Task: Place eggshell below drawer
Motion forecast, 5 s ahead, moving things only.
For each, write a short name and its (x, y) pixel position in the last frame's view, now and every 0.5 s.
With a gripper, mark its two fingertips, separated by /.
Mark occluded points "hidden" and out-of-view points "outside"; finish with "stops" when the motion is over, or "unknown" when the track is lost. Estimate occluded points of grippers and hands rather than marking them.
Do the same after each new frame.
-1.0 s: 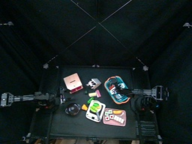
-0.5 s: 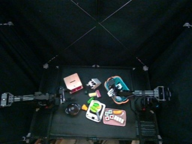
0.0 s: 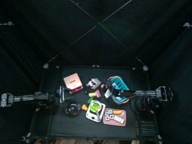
brown eggshell: (103, 86) (87, 89) (79, 86) (77, 83) (77, 83) (77, 83) stops
robot's left gripper: (73, 91)/(73, 98) (71, 85)/(72, 91) (69, 82)/(71, 88) stops
robot's right gripper: (101, 90)/(103, 88) (87, 92)/(88, 90) (77, 89)/(78, 87) (75, 85)/(76, 83) (75, 85)/(76, 83) (74, 86)/(77, 82) (73, 88)/(75, 84) (71, 87)/(74, 83) (71, 87)/(75, 82) stops

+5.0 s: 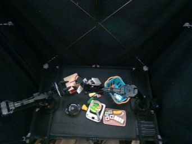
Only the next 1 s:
brown eggshell: (76, 84) hidden (80, 103)
robot's right gripper: (72, 87)/(75, 81) (72, 87)/(76, 81) (75, 90)/(78, 84)

